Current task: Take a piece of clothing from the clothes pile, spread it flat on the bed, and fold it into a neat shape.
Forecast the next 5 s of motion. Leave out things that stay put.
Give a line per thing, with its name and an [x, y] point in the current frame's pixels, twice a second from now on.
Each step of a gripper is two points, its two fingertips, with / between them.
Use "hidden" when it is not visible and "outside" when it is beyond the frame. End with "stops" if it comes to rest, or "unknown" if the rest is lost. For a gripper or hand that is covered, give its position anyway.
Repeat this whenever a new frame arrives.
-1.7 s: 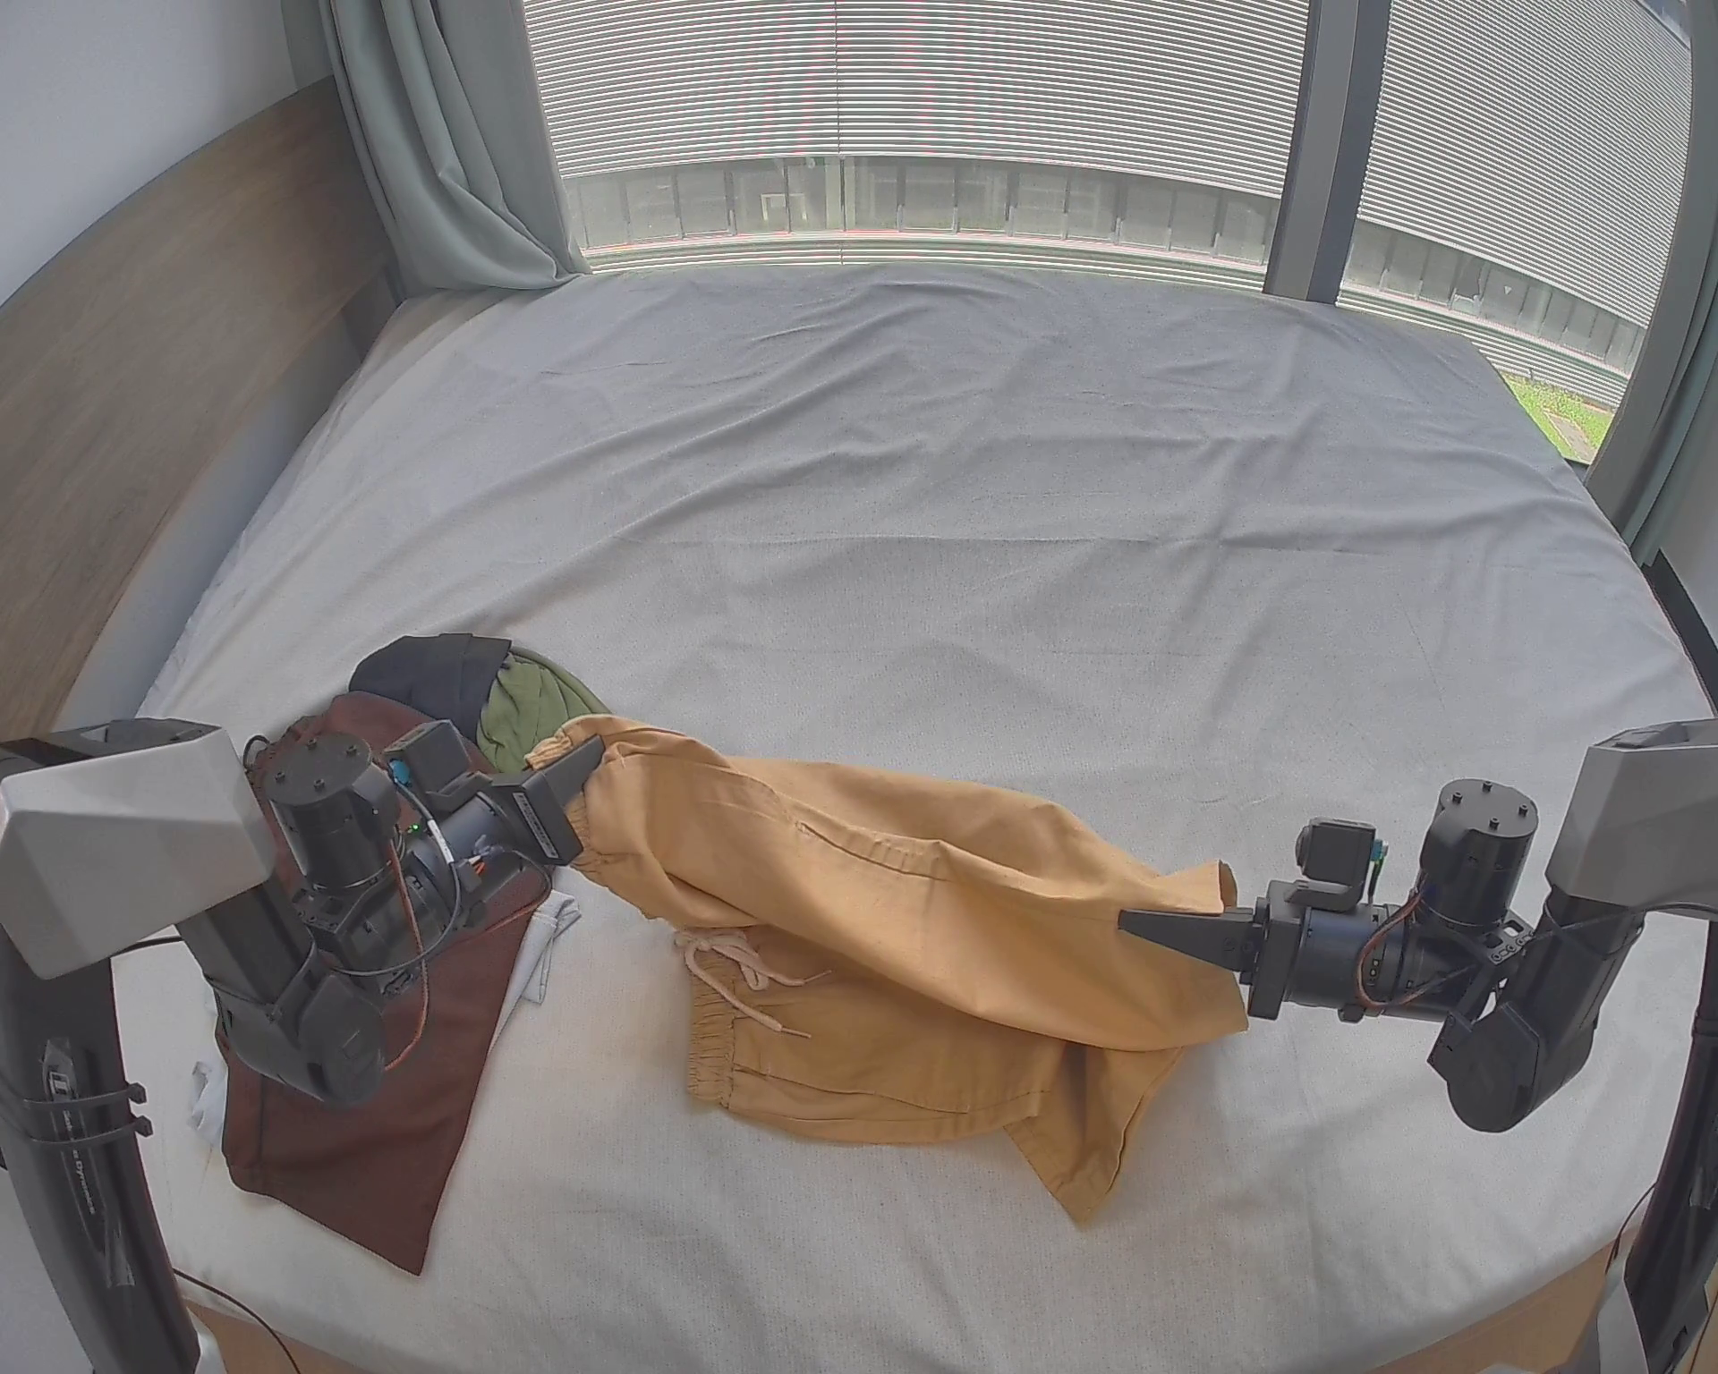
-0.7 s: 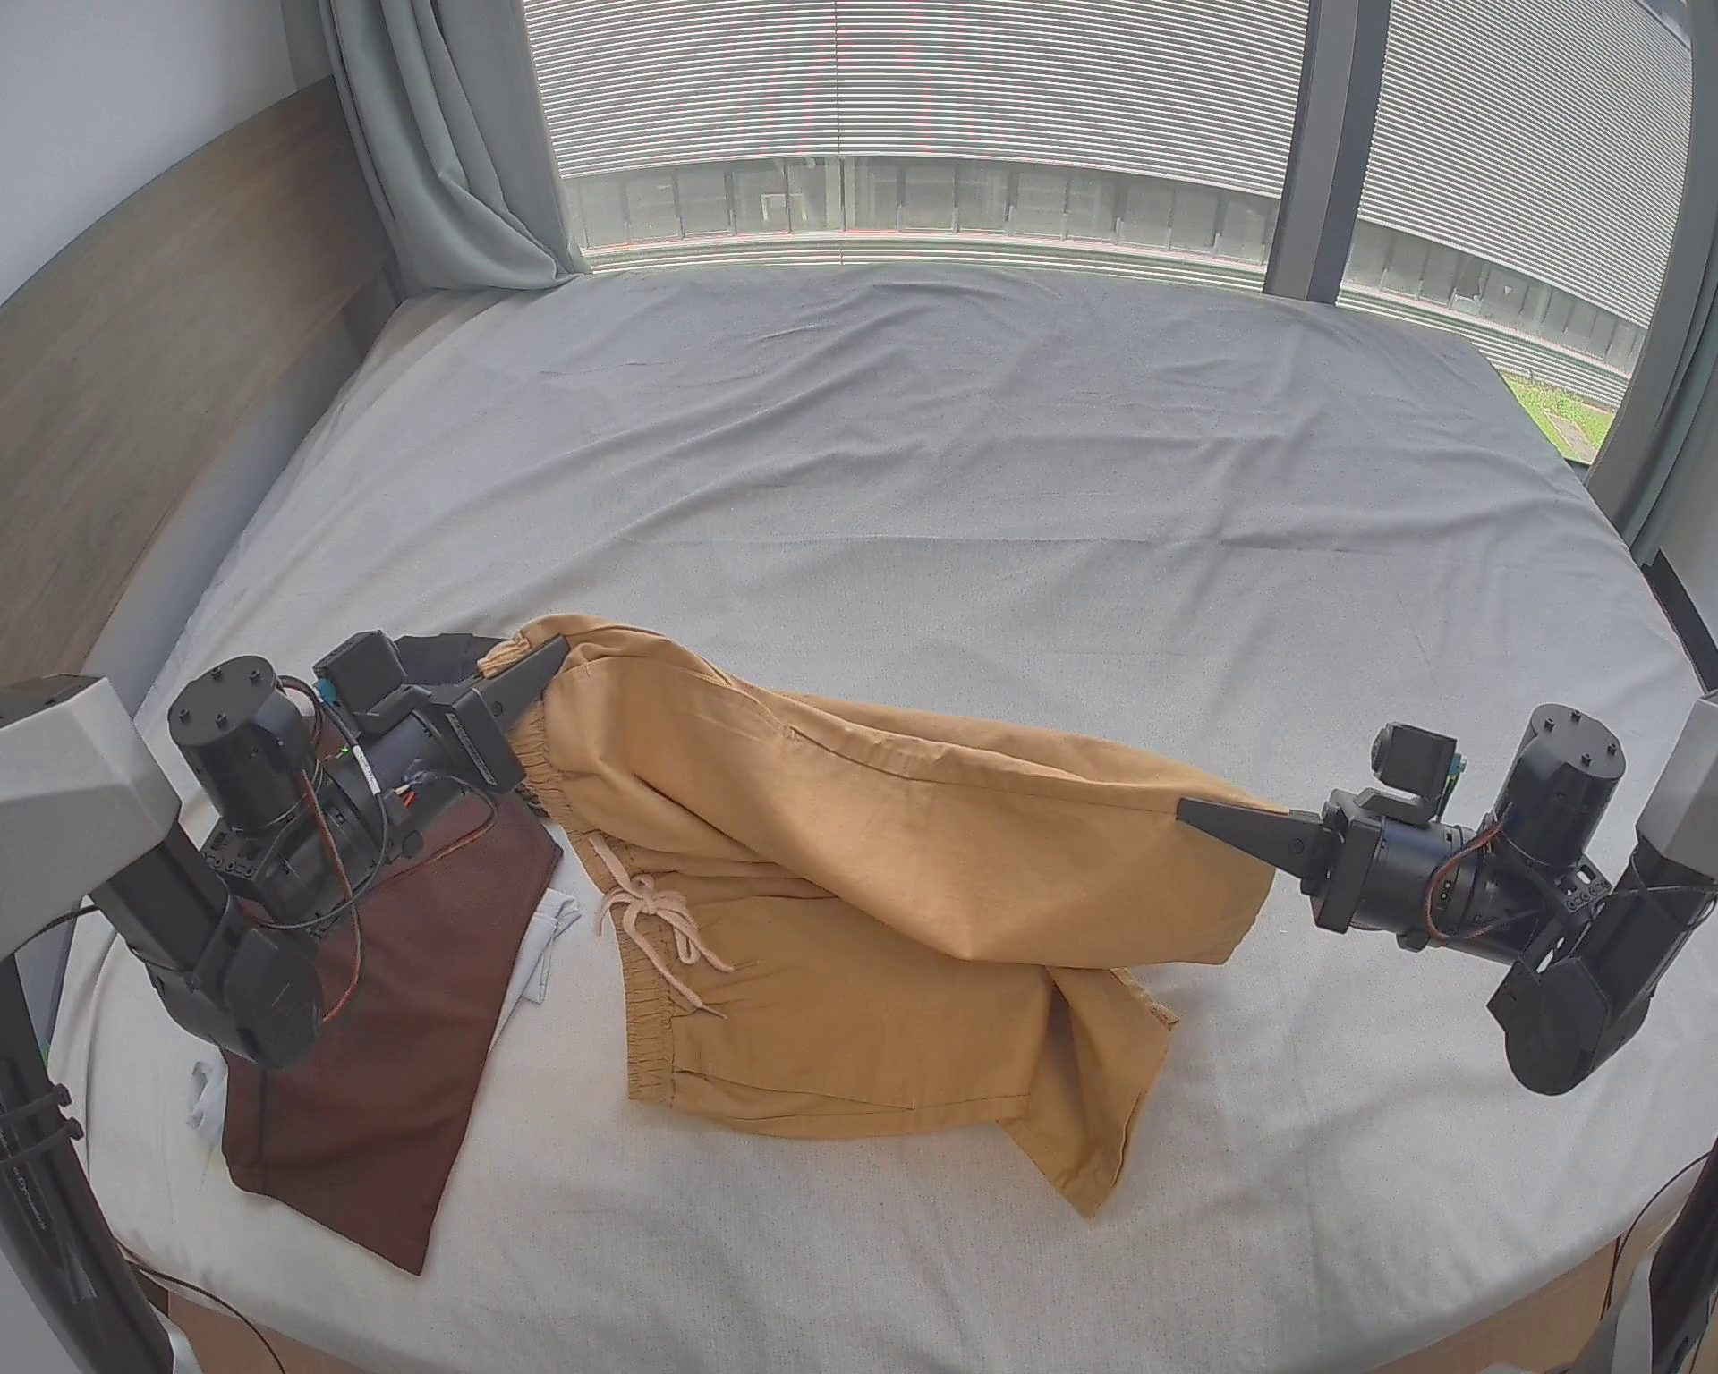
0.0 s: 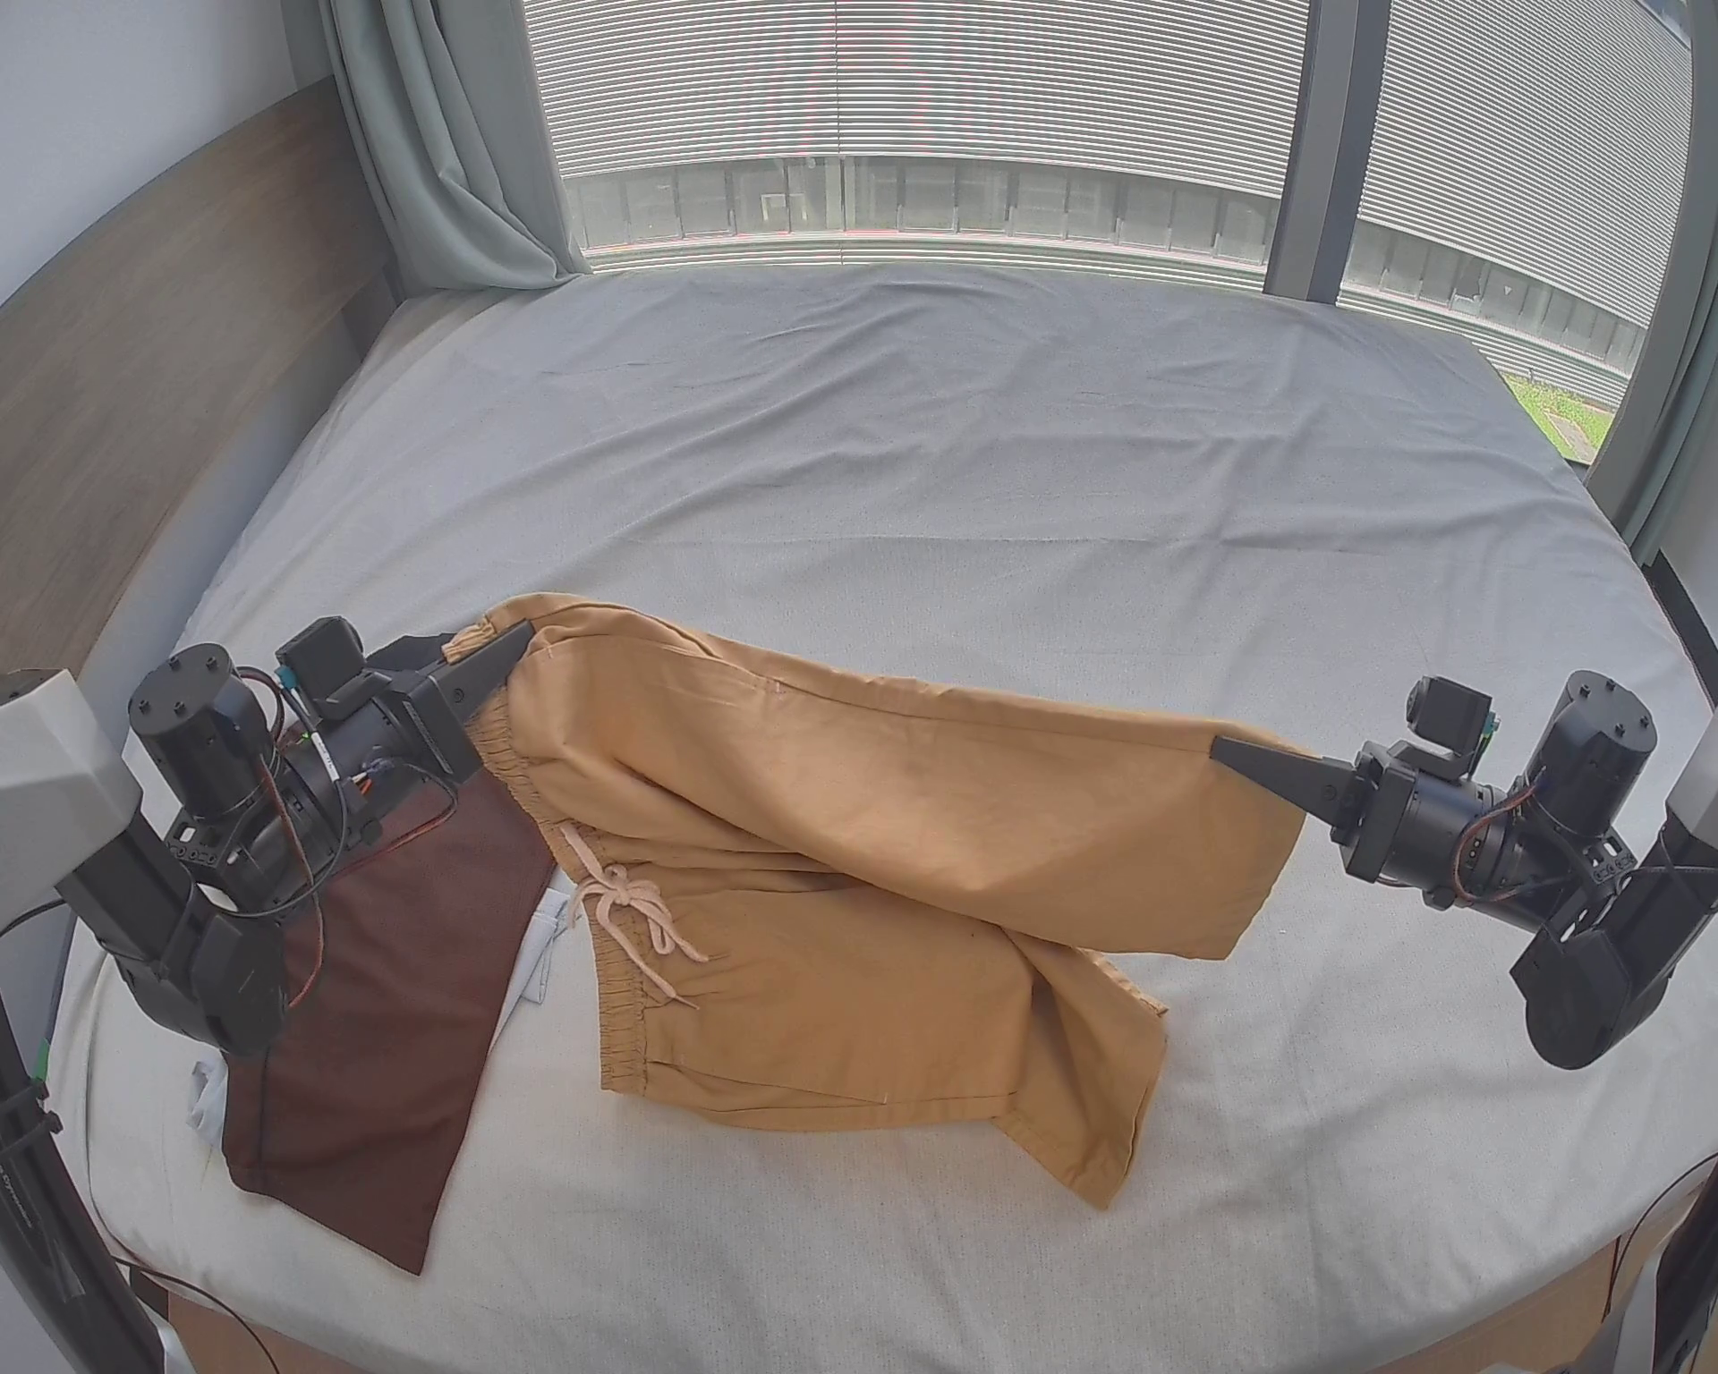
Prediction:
tan drawstring shorts: [870, 875] [879, 861] [889, 856] [899, 853] [899, 853] [891, 844] [882, 834] stops
robot's left gripper: [524, 635]/[528, 635] [527, 655]/[532, 655] [546, 678]/[550, 678] [544, 679]/[548, 679] [542, 676]/[546, 676] [543, 651]/[548, 651] [555, 640]/[560, 640] [559, 622]/[564, 621] [565, 604]/[569, 603] [579, 611]/[583, 609] [587, 617]/[590, 616]
robot's right gripper: [1217, 742]/[1218, 741] [1254, 695]/[1255, 694] [1276, 677]/[1277, 676] [1296, 663]/[1296, 663] [1294, 663]/[1295, 662] [1262, 627]/[1263, 627] [1230, 612]/[1232, 613] [1201, 593]/[1203, 594] [1184, 582]/[1186, 583] [1160, 574]/[1162, 575] [1144, 568]/[1145, 569]

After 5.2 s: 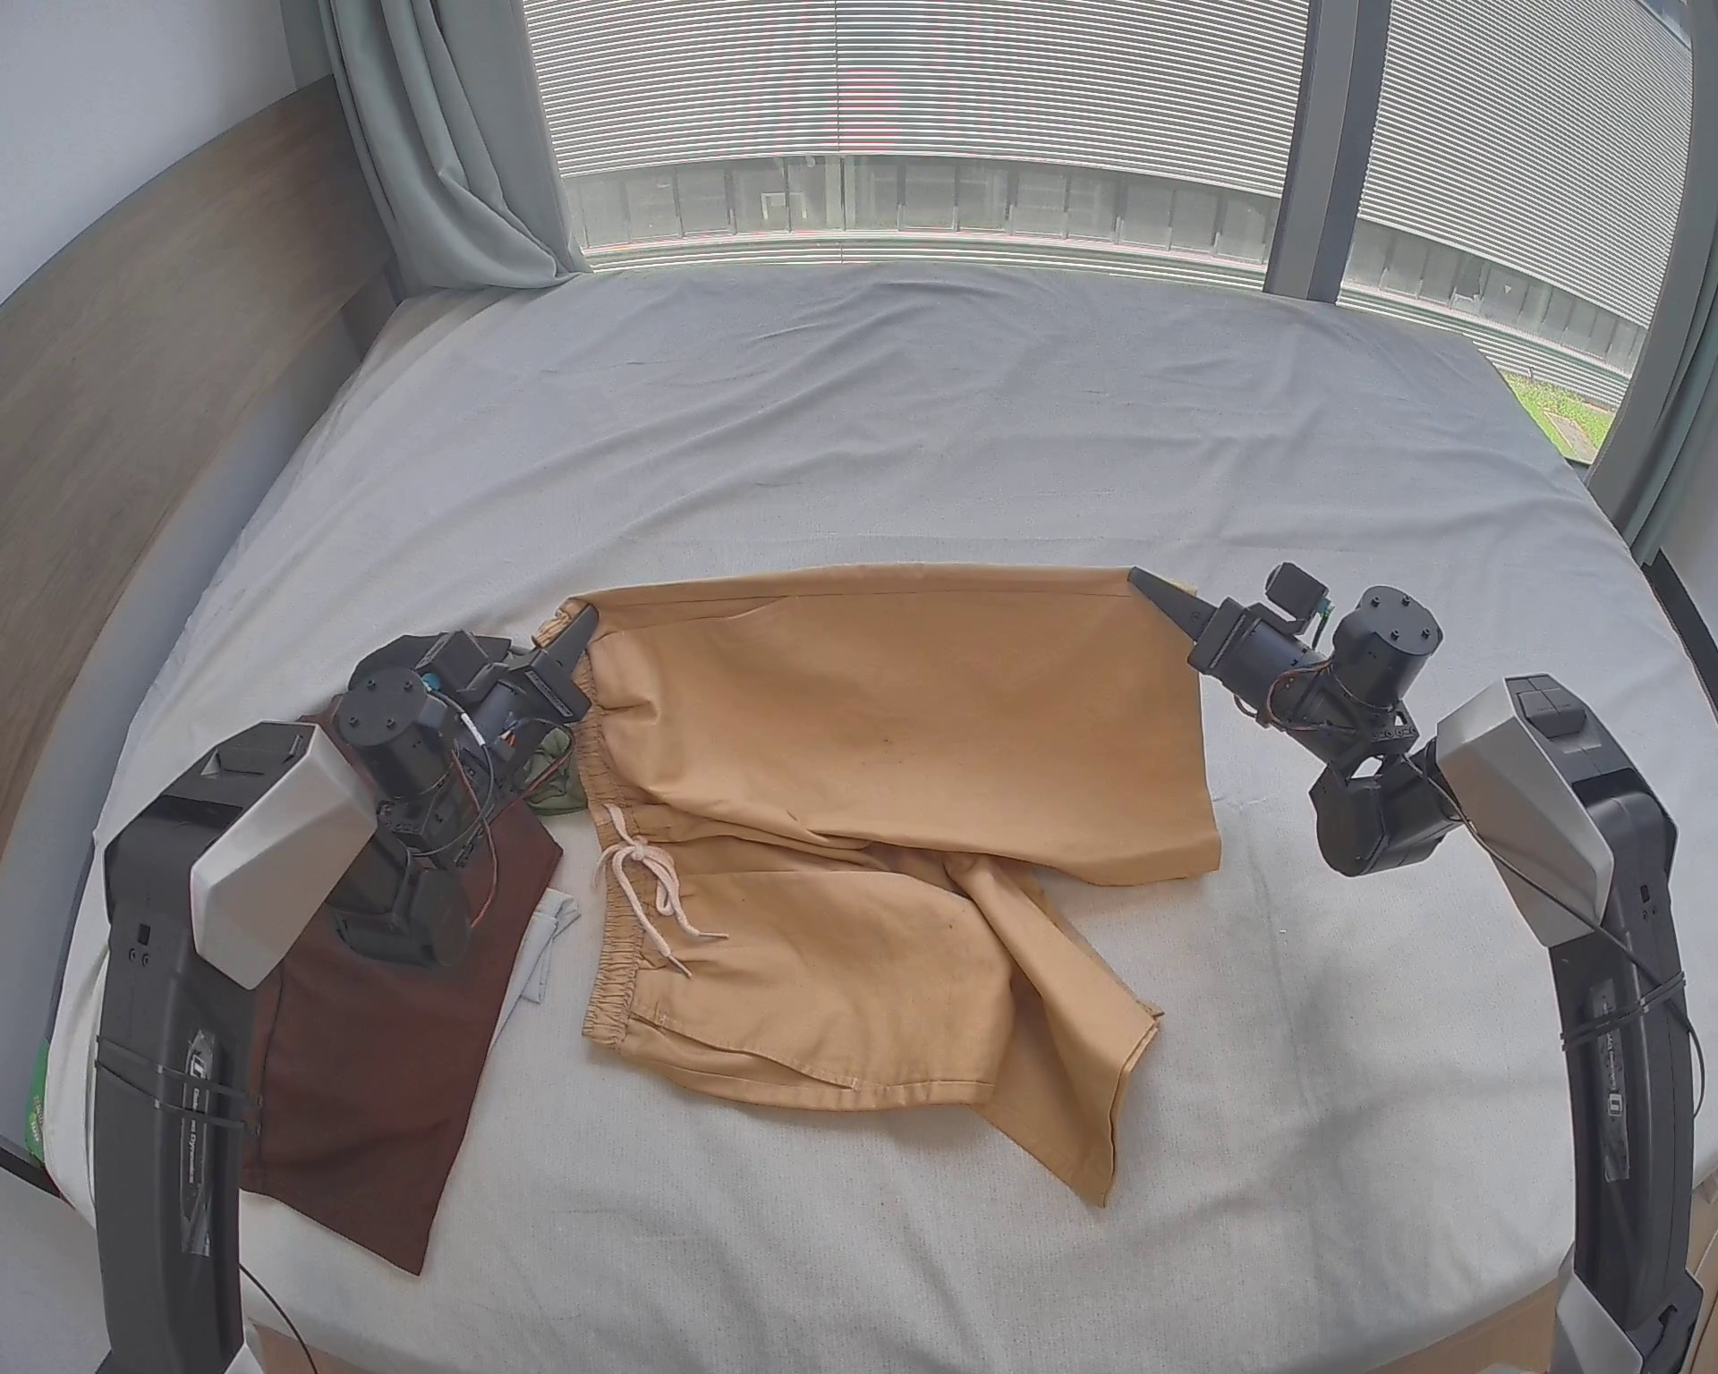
robot's left gripper: [589, 618]/[593, 617] [588, 619]/[592, 618] [567, 642]/[622, 604] [559, 728]/[619, 691] [546, 824]/[606, 812] [535, 881]/[594, 936] [531, 897]/[594, 967] stops
robot's right gripper: [1136, 572]/[1138, 573] [1128, 556]/[1130, 557] [1106, 564]/[1149, 589] [1096, 607]/[1141, 638] [1109, 685]/[1156, 714] [1147, 755]/[1185, 772] [1148, 839]/[1194, 864] [1169, 875]/[1217, 923] [1136, 927]/[1190, 974] [1116, 958]/[1169, 1015] [1102, 957]/[1159, 1013]

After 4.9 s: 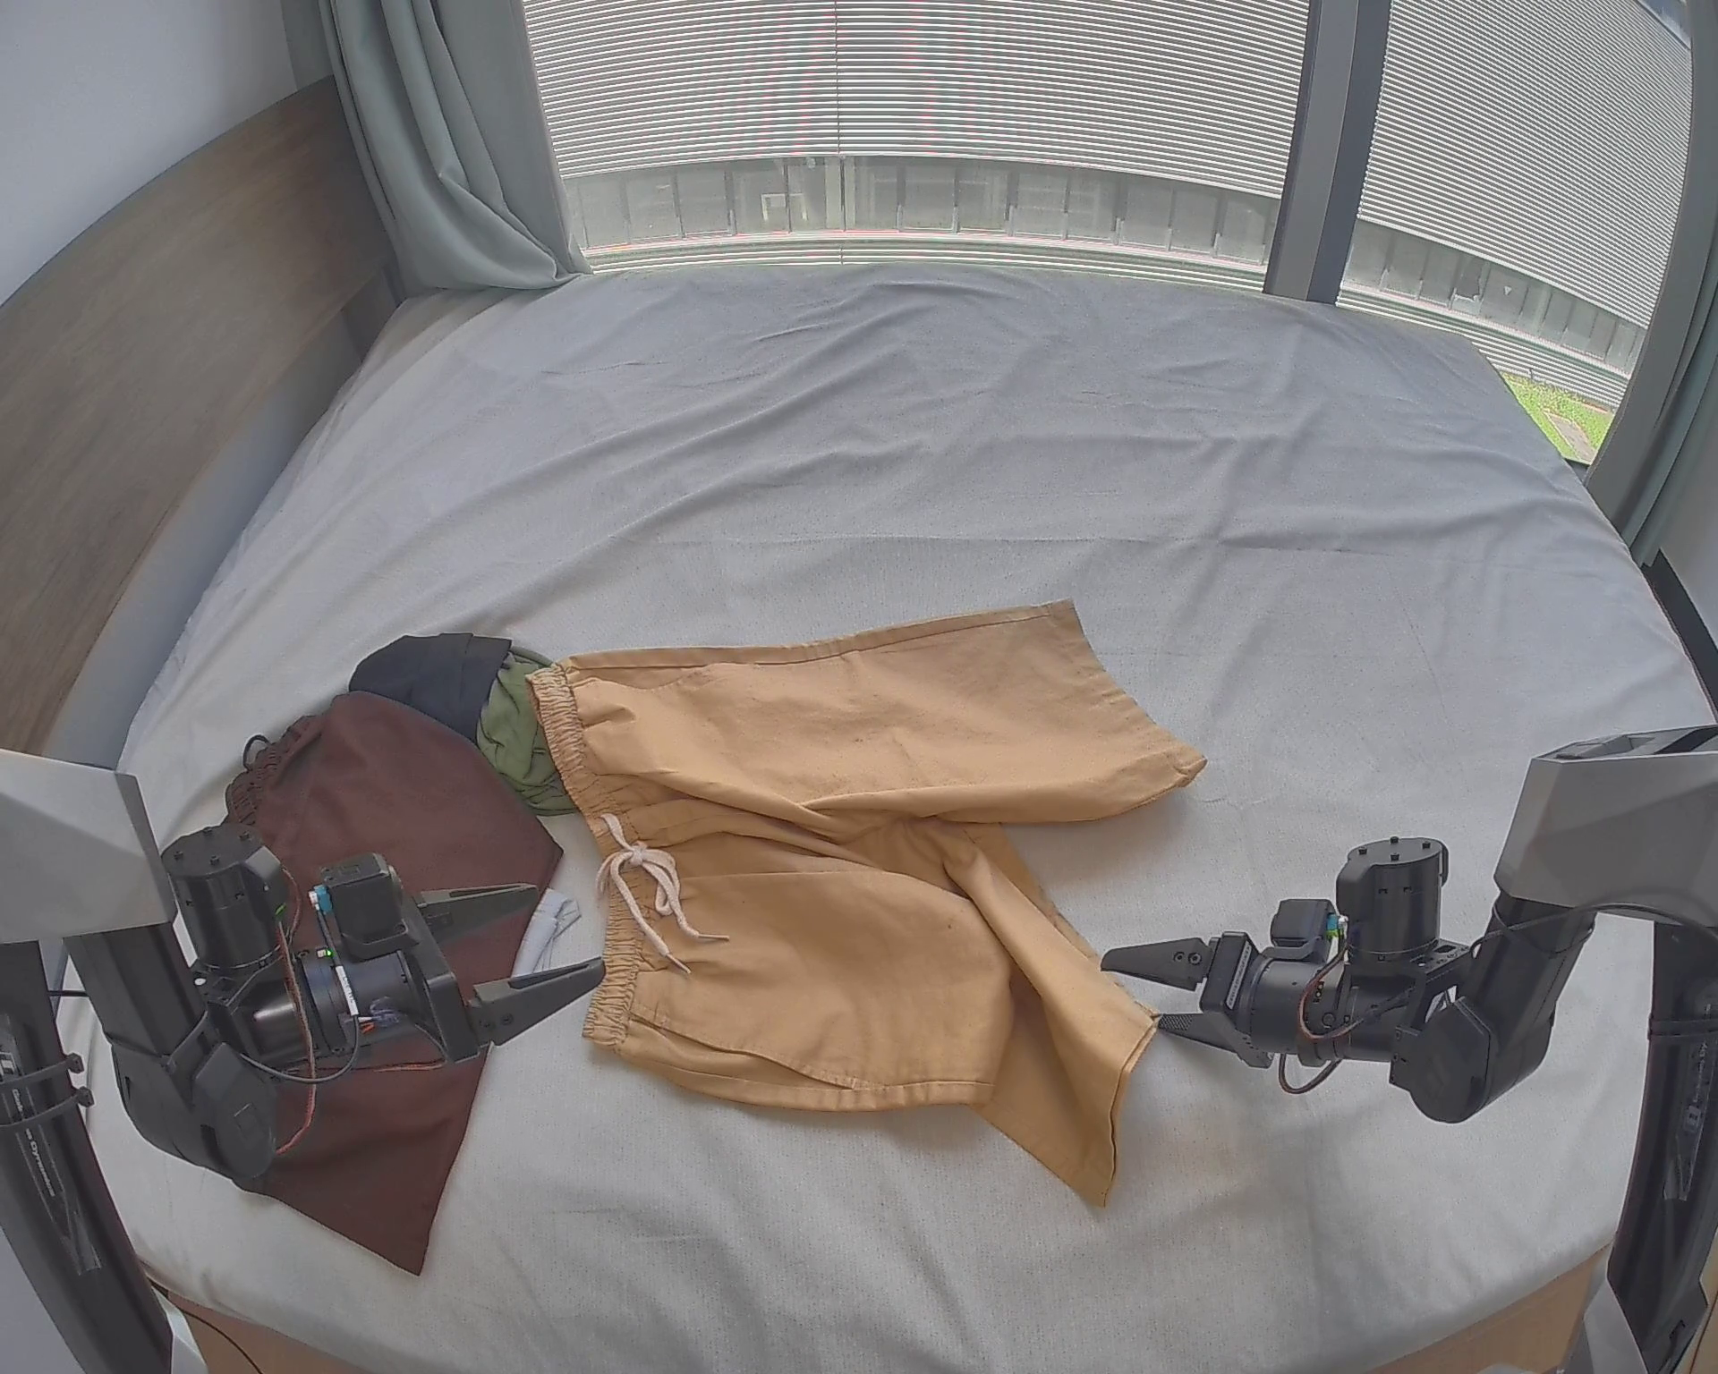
robot's left gripper: [536, 896]/[600, 969] [536, 895]/[599, 968] [537, 897]/[600, 969] [539, 899]/[602, 971] [539, 894]/[603, 966] [544, 897]/[607, 969] [552, 896]/[615, 975] [551, 881]/[613, 962] [554, 893]/[612, 974] [561, 925]/[618, 989] [564, 967]/[616, 1001]
robot's right gripper: [1107, 956]/[1163, 1013] [1103, 976]/[1141, 1014] [1131, 950]/[1134, 953] [1155, 848]/[1158, 851] [1180, 794]/[1183, 797] [1177, 780]/[1183, 789] [1156, 795]/[1214, 835] [1118, 829]/[1185, 854] [1099, 831]/[1163, 849] stops

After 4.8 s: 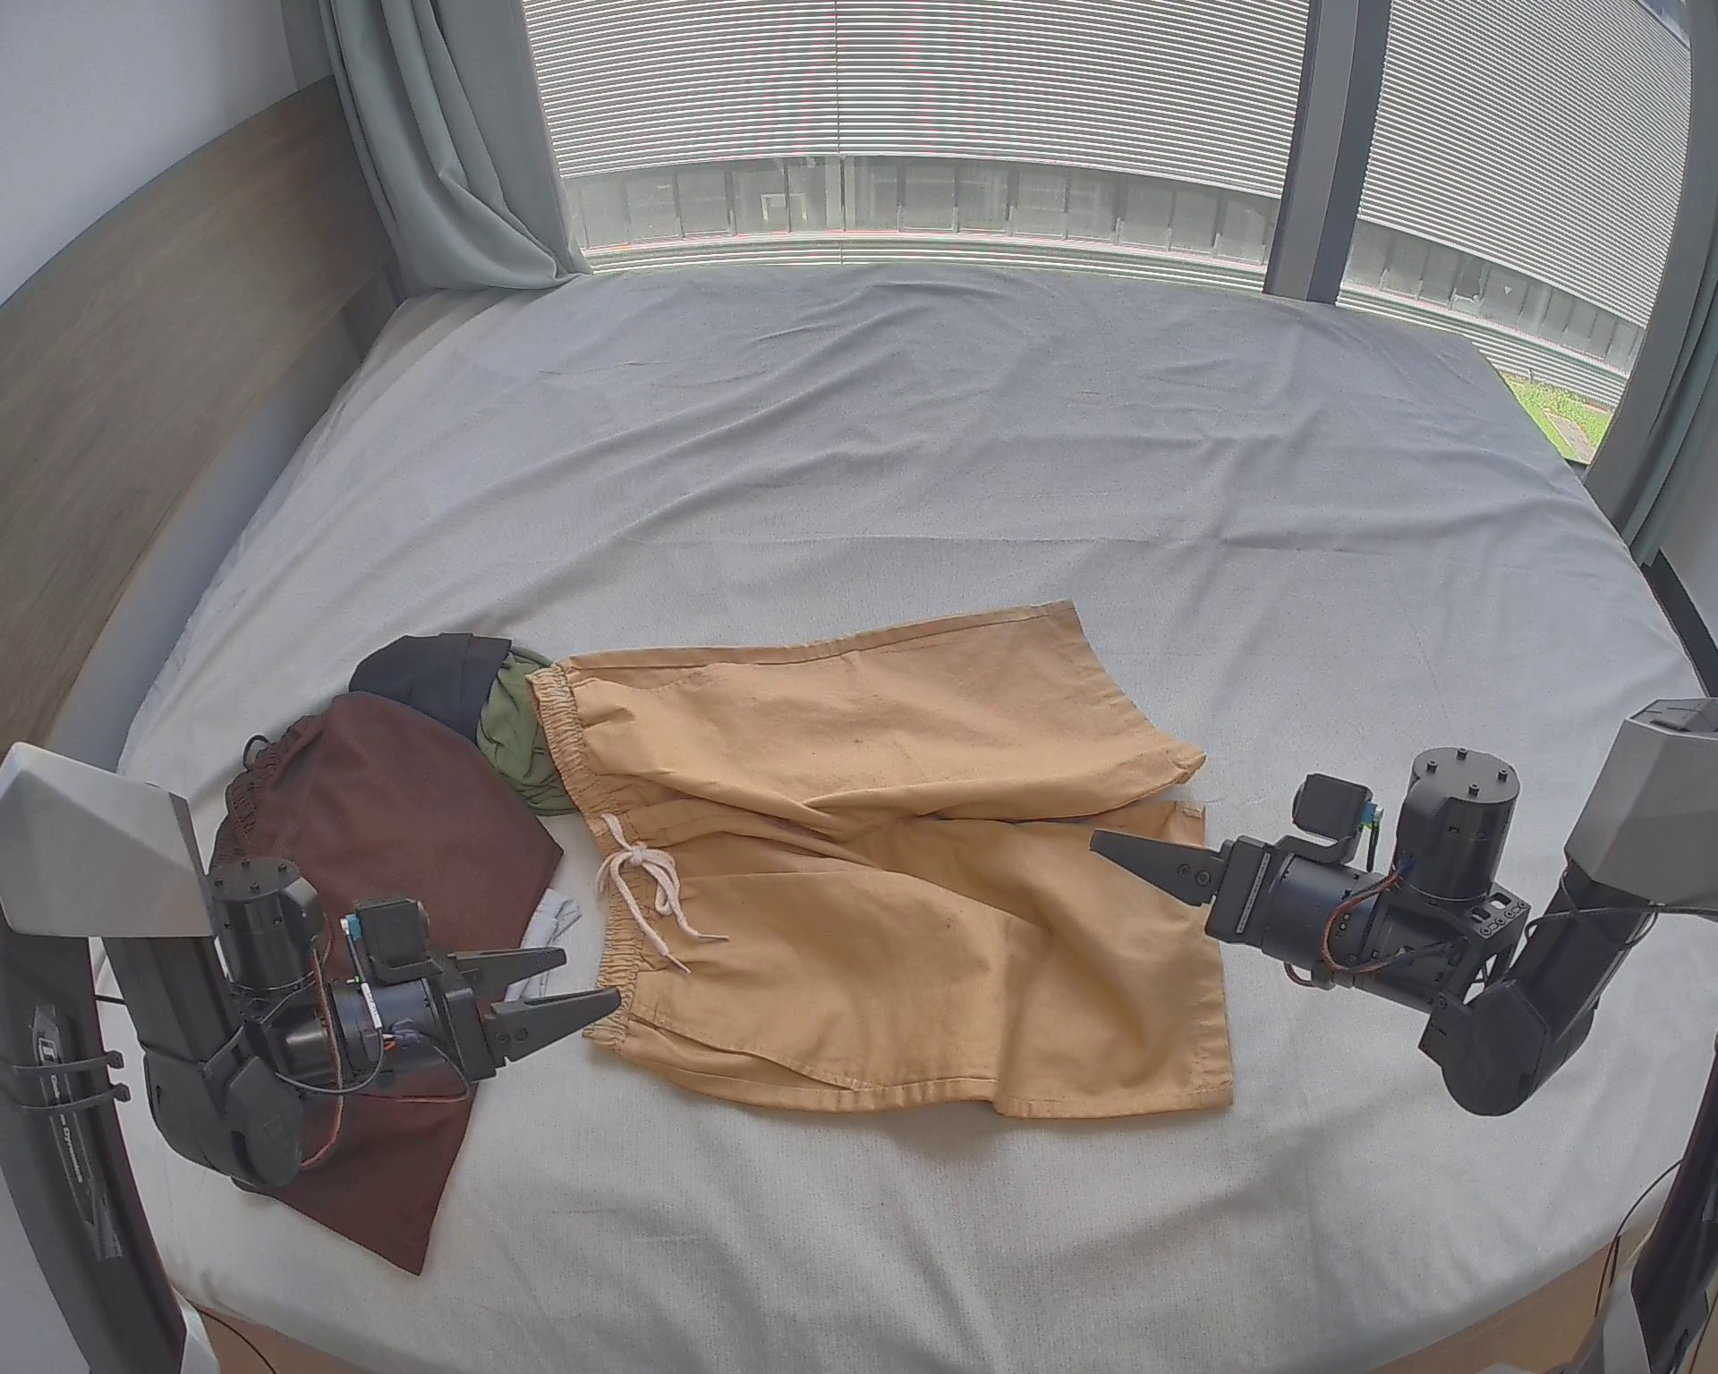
robot's left gripper: [564, 957]/[616, 998] [571, 979]/[618, 991] [578, 1000]/[629, 1007] [596, 1024]/[654, 1037] [620, 1029]/[642, 1032] stops
robot's right gripper: [1097, 834]/[1161, 851] [1097, 838]/[1161, 855] [1096, 839]/[1161, 856] [1092, 836]/[1155, 851] [1092, 846]/[1156, 860] [1107, 947]/[1179, 947] [1151, 1009]/[1227, 1009] [1165, 1040]/[1242, 1043] [1164, 1061]/[1241, 1065] [1157, 1071]/[1227, 1076] [1191, 1074]/[1196, 1074]

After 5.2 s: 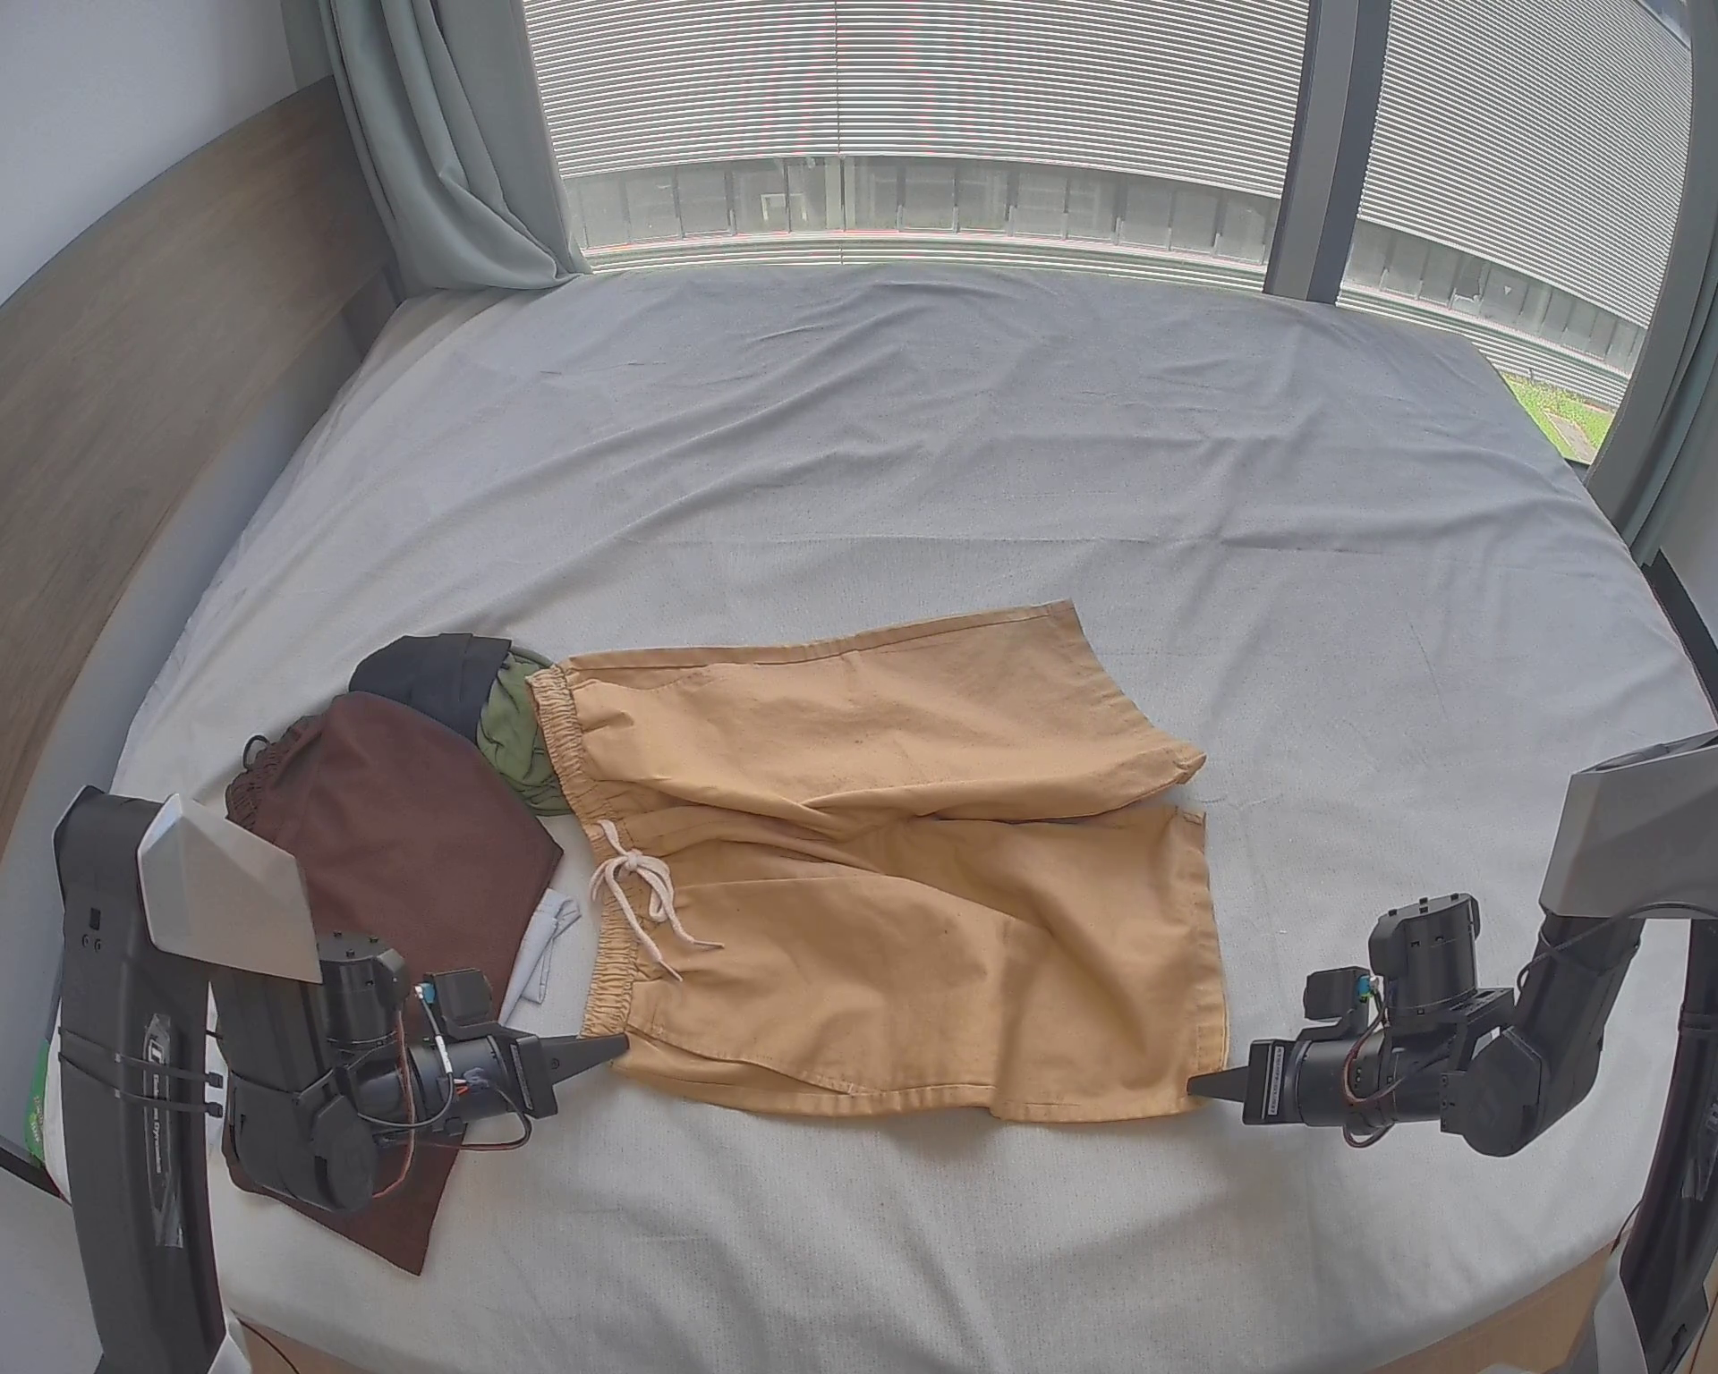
tan drawstring shorts: [891, 869] [886, 889] [882, 911] [880, 933] [880, 948] [880, 948] [882, 938] [884, 927] [886, 920] [886, 911] [885, 898]
robot's left gripper: [620, 1044]/[625, 1045] [590, 1073]/[594, 1075] [581, 1120]/[585, 1123] [565, 1155]/[569, 1158] [558, 1185]/[562, 1189] [568, 1158]/[571, 1161] [579, 1082]/[582, 1085] [588, 1030]/[591, 1034] [587, 1004]/[591, 1007] [582, 999]/[585, 1003] [566, 972]/[569, 975]
robot's right gripper: [1191, 1080]/[1195, 1080] [1194, 1110]/[1198, 1109] [1198, 1143]/[1202, 1141] [1202, 1165]/[1206, 1163] [1206, 1187]/[1209, 1184] [1194, 1126]/[1198, 1124] [1193, 1066]/[1197, 1064] [1201, 1057]/[1204, 1054] [1207, 1064]/[1210, 1061] [1219, 1043]/[1222, 1040] [1226, 1008]/[1229, 1004]

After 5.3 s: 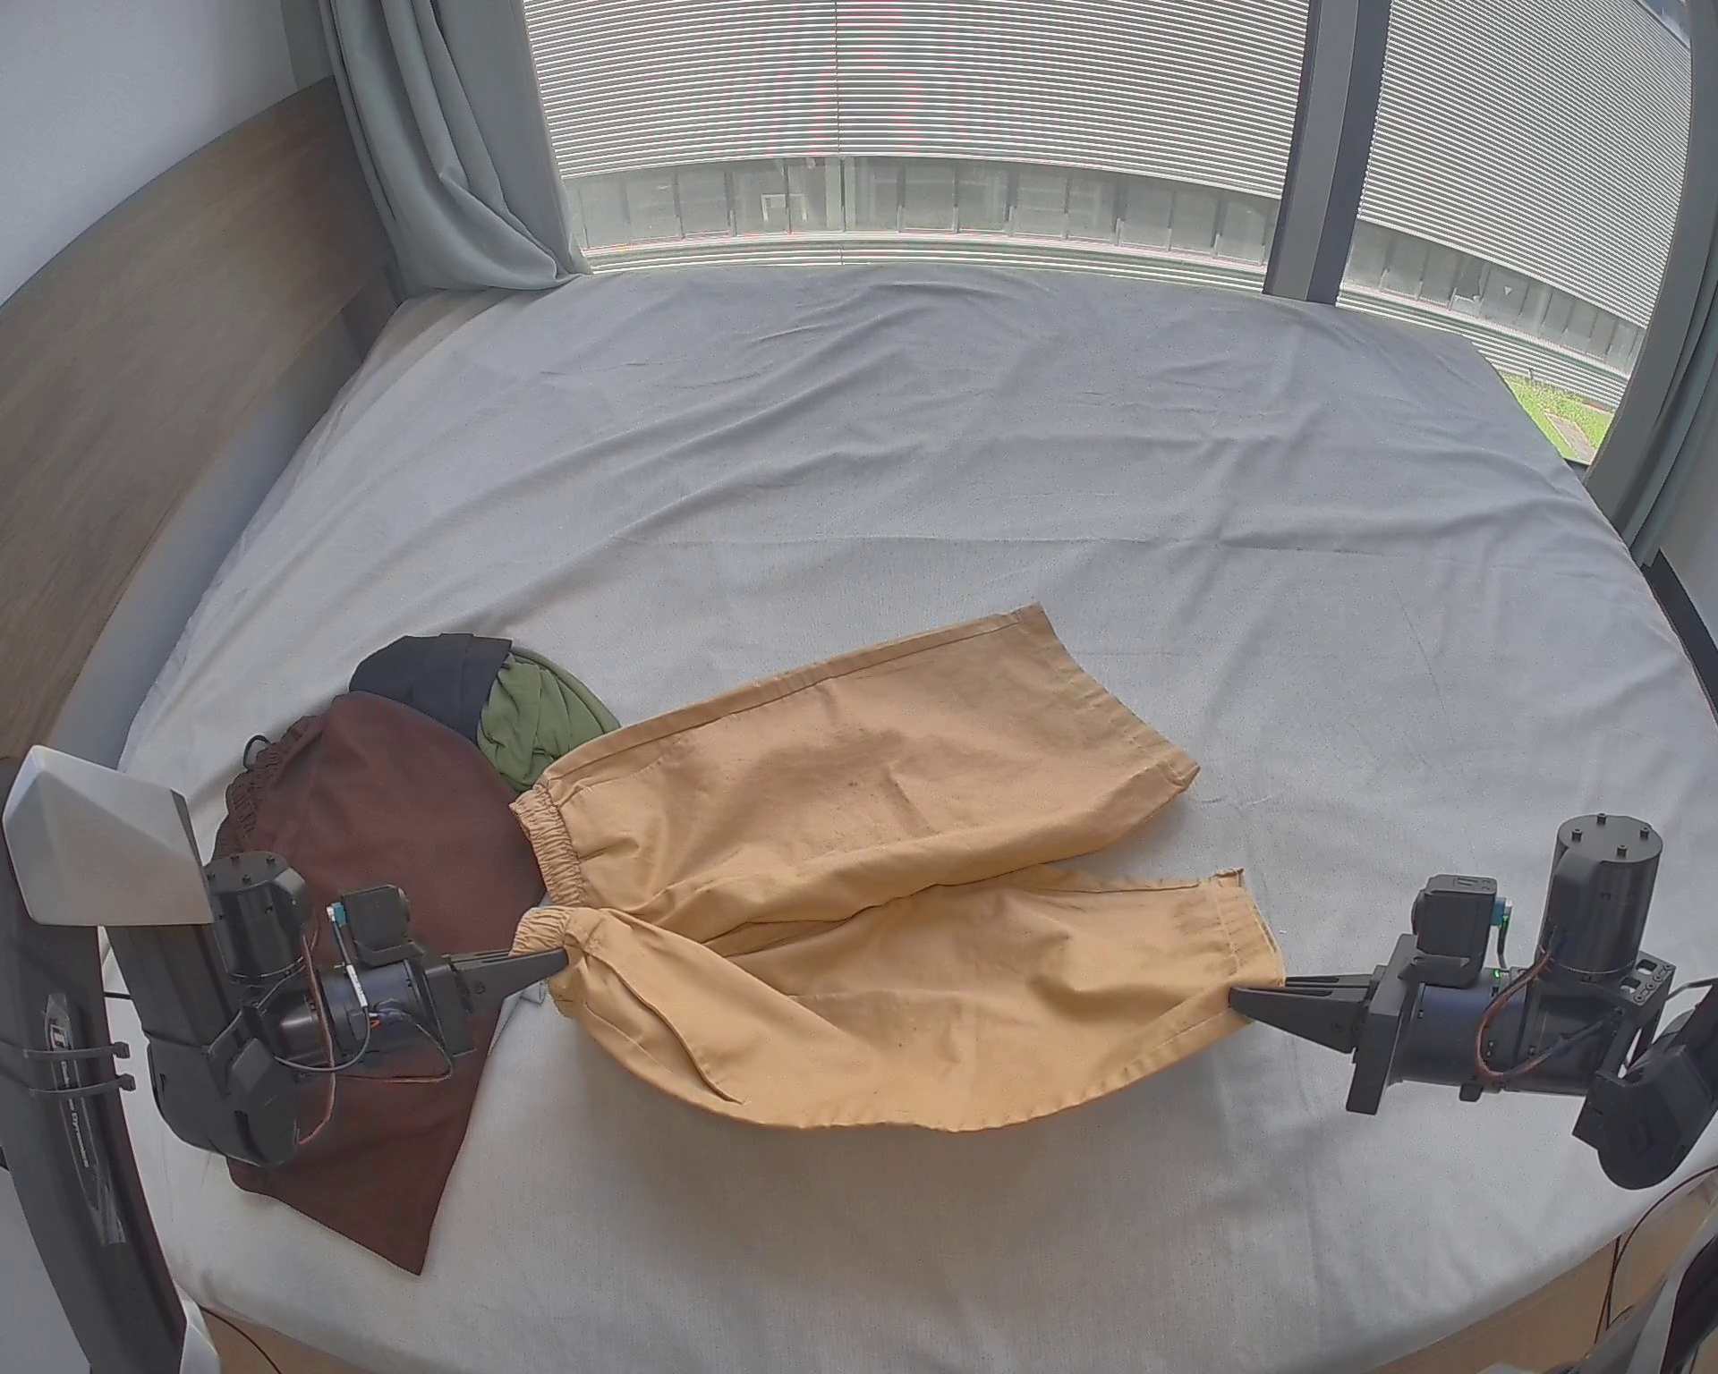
tan drawstring shorts: [883, 888] [880, 861] [869, 836] [860, 815] [864, 813] [870, 813] [876, 808] [890, 797] [892, 785] [883, 776] [876, 776]
robot's left gripper: [560, 957]/[563, 959] [546, 931]/[550, 933] [526, 888]/[530, 888] [505, 850]/[509, 850] [505, 850]/[509, 851] [505, 851]/[509, 852] [508, 849]/[512, 849] [511, 843]/[515, 843] [508, 824]/[512, 824] [517, 808]/[521, 808] [514, 802]/[518, 800]
robot's right gripper: [1233, 991]/[1236, 988] [1243, 951]/[1246, 947] [1232, 855]/[1235, 852] [1232, 841]/[1236, 839] [1241, 828]/[1244, 825] [1249, 824]/[1252, 821] [1234, 770]/[1237, 767] [1204, 634]/[1207, 634] [1181, 584]/[1184, 584] [1143, 563]/[1147, 564] [1113, 555]/[1117, 556]

